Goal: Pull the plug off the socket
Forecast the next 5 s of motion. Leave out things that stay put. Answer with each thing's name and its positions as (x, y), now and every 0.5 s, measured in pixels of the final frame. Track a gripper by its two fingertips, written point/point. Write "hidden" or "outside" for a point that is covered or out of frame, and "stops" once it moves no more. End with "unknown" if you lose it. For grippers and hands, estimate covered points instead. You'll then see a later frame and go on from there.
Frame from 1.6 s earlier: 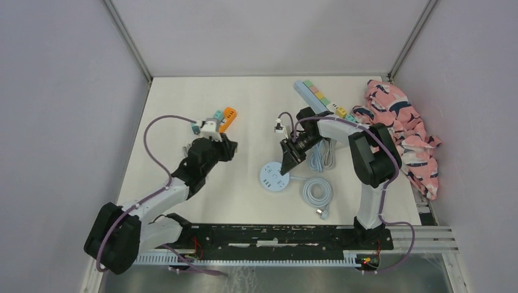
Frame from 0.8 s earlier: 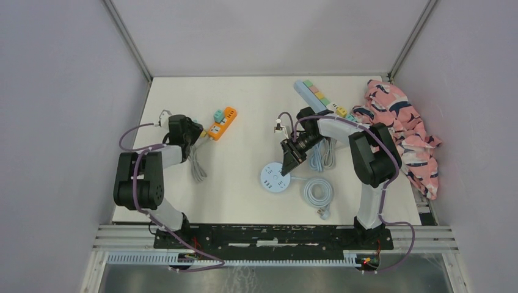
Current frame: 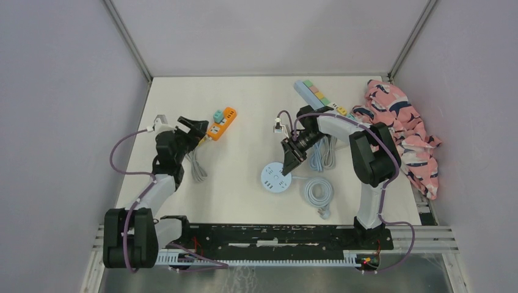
round light-blue socket: (276, 177) (277, 178) (279, 177) (281, 175) (281, 175) (263, 160) (243, 116) (219, 93) (196, 95) (194, 106) (194, 109)
robot's left gripper: (196, 134)/(207, 122) (243, 151)/(252, 154) (258, 165)/(265, 172) (269, 169)/(274, 176) (276, 169)/(278, 171) (256, 158)/(259, 160) (235, 108)/(239, 107) (215, 82)/(217, 79) (185, 95)/(187, 91) (182, 111)/(186, 100) (169, 115)/(175, 100)
robot's right gripper: (283, 173)/(285, 172) (285, 174)/(285, 172) (286, 173)/(287, 171) (289, 170)/(289, 168) (290, 171)/(289, 167) (300, 158)/(301, 146) (301, 157)/(304, 147) (300, 156)/(304, 146) (300, 156)/(304, 146) (300, 156)/(304, 145) (303, 156)/(308, 143)

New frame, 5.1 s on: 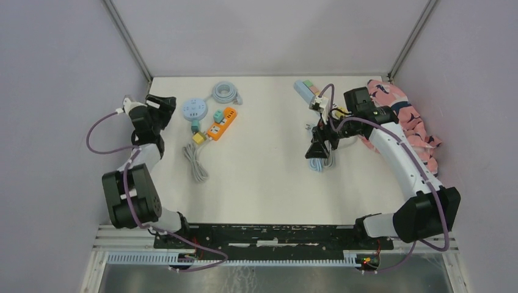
orange power strip: (222, 123) (222, 123) (222, 123) (222, 123) (222, 123) (223, 123) (222, 124) (237, 137) (269, 170) (286, 180) (286, 181)
teal plug: (219, 117) (219, 117) (219, 117) (219, 117) (219, 117) hidden hidden hidden hidden (284, 176) (284, 176)
robot's left gripper: (167, 112)/(174, 98) (185, 119)/(194, 111) (217, 138)/(234, 137) (207, 138)/(227, 136) (206, 123)/(226, 122) (207, 128)/(223, 131) (214, 128)/(222, 130) (230, 141)/(240, 145) (258, 169)/(265, 178) (275, 178)/(280, 189) (268, 173)/(278, 192)
robot's right gripper: (306, 155)/(311, 141) (304, 136)/(314, 116) (297, 151)/(302, 134) (297, 152)/(302, 135) (297, 153)/(302, 136) (297, 153)/(302, 137) (297, 153)/(302, 137) (297, 154)/(302, 137) (298, 154)/(303, 138) stops

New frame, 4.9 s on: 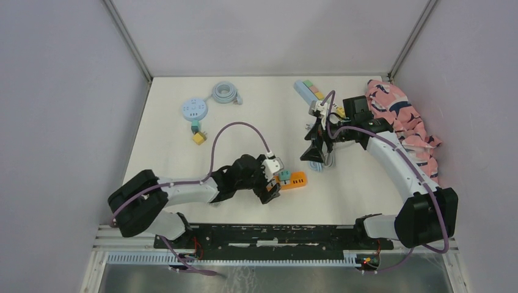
robot's left gripper: (270, 175)/(279, 194) (256, 168)/(269, 188) (255, 172)/(268, 191) (257, 176)/(269, 195) (258, 176)/(269, 195) (262, 177)/(271, 198) (271, 176)/(279, 196) (277, 183)/(281, 195) stops
robot's right gripper: (301, 157)/(305, 139) (300, 163)/(301, 142) (285, 177)/(281, 155) (286, 182)/(282, 165) (284, 179)/(283, 173) (288, 180)/(285, 174) stops

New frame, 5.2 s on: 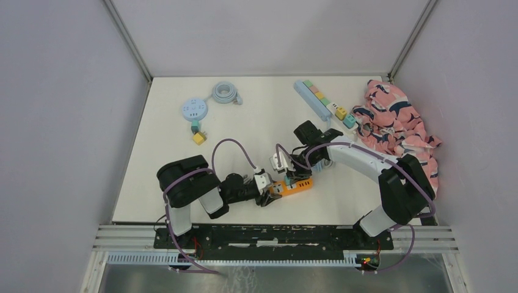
teal plug: (290, 181) (290, 181) (289, 180) (286, 179) (286, 177) (288, 172) (287, 168) (286, 163) (280, 157) (277, 157) hidden
robot's left gripper: (278, 183)/(282, 194) (277, 183)/(281, 194) (277, 184)/(281, 196) (277, 184)/(281, 196) (276, 183)/(280, 195) (275, 175)/(283, 191) (271, 164)/(282, 180) (262, 158)/(277, 172) (262, 156)/(277, 170) (261, 150)/(279, 157) (265, 154)/(281, 159)
robot's right gripper: (290, 183)/(288, 177) (289, 182)/(287, 176) (287, 184)/(285, 178) (285, 184)/(283, 179) (290, 179)/(288, 173) (289, 175)/(287, 169) (287, 170)/(286, 164) (285, 164)/(284, 159) (279, 155)/(279, 152) (274, 157)/(276, 157) (273, 156)/(275, 157)

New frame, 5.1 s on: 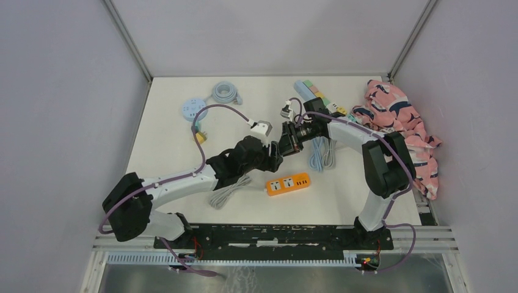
orange power strip: (288, 184) (288, 184) (288, 184) (288, 184) (288, 184) (288, 184) (288, 184) (288, 184) (288, 184) (284, 182) (274, 175)
robot's left gripper: (267, 154)/(281, 158) (269, 156)/(278, 158) (227, 146)/(236, 145) (212, 145)/(220, 141) (208, 145)/(216, 141) (206, 142)/(220, 134) (231, 143)/(244, 139) (268, 171)/(276, 181) (281, 176)/(294, 193) (280, 177)/(288, 188) (267, 171)/(275, 180)
robot's right gripper: (273, 156)/(276, 157) (273, 153)/(278, 155) (279, 148)/(285, 150) (280, 148)/(285, 149) (280, 148)/(286, 149) (281, 148)/(287, 149) (285, 146)/(290, 145) (291, 142)/(297, 140) (295, 139)/(300, 138) stops

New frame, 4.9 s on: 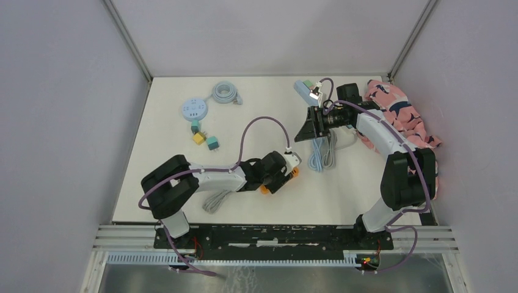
orange power strip: (279, 180) (246, 150) (230, 132) (223, 123) (217, 117) stops
robot's left gripper: (272, 174)/(280, 184) (233, 147)/(244, 148) (221, 132)/(233, 131) (215, 124)/(227, 121) (210, 119)/(221, 115) (205, 118)/(223, 112) (212, 95)/(232, 88) (224, 78)/(242, 77) (219, 94)/(238, 98) stops
robot's right gripper: (295, 139)/(301, 138) (295, 139)/(301, 138) (295, 139)/(301, 138) (296, 139)/(301, 137) (296, 138)/(302, 137) (297, 138)/(303, 137) (299, 136)/(305, 134) (308, 130)/(316, 125) (313, 103)/(324, 93) (310, 111)/(322, 104) (316, 113)/(330, 106)

